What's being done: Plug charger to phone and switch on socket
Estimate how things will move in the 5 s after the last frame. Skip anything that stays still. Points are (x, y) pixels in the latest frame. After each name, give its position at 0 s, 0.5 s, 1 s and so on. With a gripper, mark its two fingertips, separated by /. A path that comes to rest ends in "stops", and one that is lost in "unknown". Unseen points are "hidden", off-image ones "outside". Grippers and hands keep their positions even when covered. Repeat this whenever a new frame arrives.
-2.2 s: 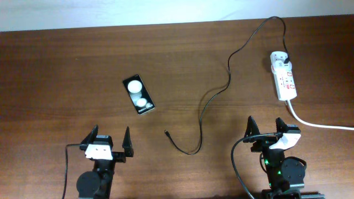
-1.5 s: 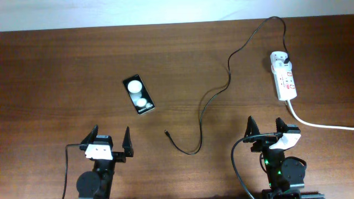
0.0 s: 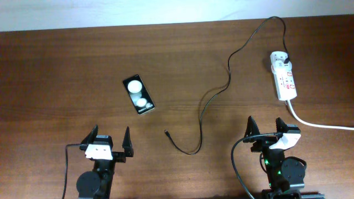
black smartphone: (139, 95) (139, 95) (139, 95) (139, 95) (139, 95) (139, 95) (139, 95) (139, 95) (139, 95) (142, 95) (153, 110)
robot's left gripper: (98, 126)/(127, 128) (98, 126)/(127, 128) (98, 126)/(127, 128) (98, 126)/(127, 128) (93, 121)/(124, 124) (88, 79)/(124, 87) (123, 89)/(147, 92) (124, 93)/(148, 91) (131, 102)/(154, 97) (135, 102)/(154, 98) (145, 112)/(162, 109)

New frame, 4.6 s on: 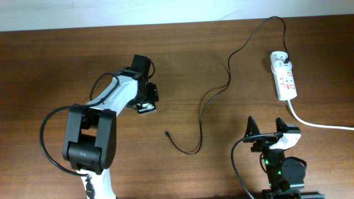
black smartphone: (143, 95) (156, 114) (159, 120) (159, 120) (158, 120) (158, 120) (158, 120) (158, 120) (156, 121) (156, 120) (158, 111)
robot's left gripper: (136, 102)/(154, 98) (149, 118)/(166, 116) (150, 113)/(174, 114) (145, 110)/(168, 111) (145, 111)/(168, 111) (145, 110)/(168, 111) (145, 110)/(169, 110) (145, 109)/(169, 110) (141, 112)/(164, 111) (143, 124)/(167, 121) (149, 119)/(166, 117)

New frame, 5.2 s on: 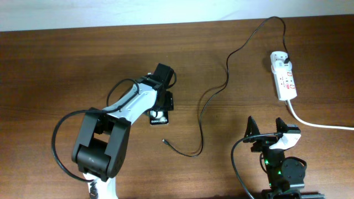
black smartphone: (158, 106) (158, 104) (158, 104) (157, 104) (158, 104) (162, 103) (166, 102) (167, 102) (167, 102) (167, 102) (163, 97)
robot's left gripper: (150, 107)/(167, 106) (148, 107)/(171, 106) (147, 103)/(169, 103) (147, 102)/(169, 102) (148, 103)/(165, 103) (151, 102)/(166, 100) (162, 100)/(174, 99) stops
robot's right gripper: (251, 117)/(277, 119) (251, 117)/(277, 119) (251, 117)/(277, 119) (251, 117)/(277, 119) (251, 117)/(277, 119) (251, 117)/(277, 119) (250, 118)/(275, 118) (232, 109)/(255, 109) (180, 113)/(195, 114) (161, 109)/(170, 109) (162, 109)/(163, 109)

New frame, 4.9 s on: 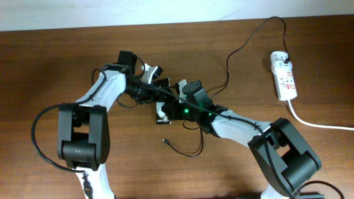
black smartphone: (163, 101) (163, 80) (167, 76) (162, 106) (159, 113) (145, 91) (144, 92) (143, 92) (143, 92) (146, 92) (149, 93)
black charger cable: (222, 90) (222, 90) (222, 90) (228, 86) (232, 88) (231, 88) (231, 88) (231, 88) (231, 88) (230, 87) (229, 85)
robot's left gripper: (160, 100)/(175, 98) (165, 79)/(166, 82) (173, 75)/(173, 75) (159, 99)/(160, 99) (161, 110)/(162, 110) (149, 88)/(149, 88) (147, 89)/(147, 89) (147, 89)/(147, 89) (147, 89)/(147, 89) (147, 89)/(147, 88) (152, 88)/(152, 88)
robot's right gripper: (163, 108)/(163, 108) (164, 90)/(164, 90) (159, 95)/(162, 91) (189, 102)/(202, 105) (195, 106)/(211, 109) (179, 141)/(194, 131) (181, 149)/(185, 144) (184, 148)/(184, 147) (182, 149)/(184, 145) (183, 148)/(183, 148) (161, 127)/(161, 127)

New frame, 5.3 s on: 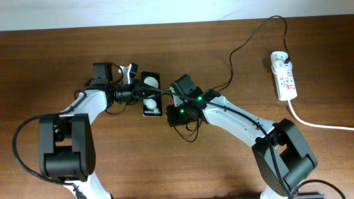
black smartphone: (152, 94) (154, 90) (148, 89) (143, 89) (144, 89) (145, 89) stops
robot's left gripper: (155, 90)/(155, 90) (159, 86)/(159, 86) (153, 87)/(154, 87) (146, 85)/(147, 84) (148, 85)/(148, 85) (148, 85)/(148, 85) (149, 84)/(149, 83) stops
robot's right gripper: (169, 120)/(169, 120) (160, 135)/(160, 135) (153, 122)/(153, 122) (155, 121)/(155, 121) (153, 117)/(153, 117) (153, 116)/(153, 116) (154, 114)/(154, 114) stops

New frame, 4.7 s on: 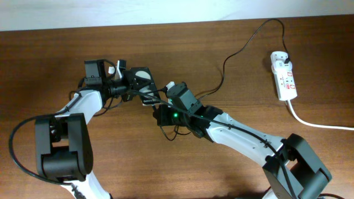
robot's right gripper: (155, 113)/(155, 113) (155, 113)/(156, 113) (155, 113)/(156, 113) (156, 113)/(156, 113) (156, 114)/(156, 114) (156, 115)/(157, 115) (157, 118)/(157, 118) (157, 128)/(158, 128) (160, 118)/(160, 118) (156, 117)/(157, 117) (155, 120)/(155, 120)

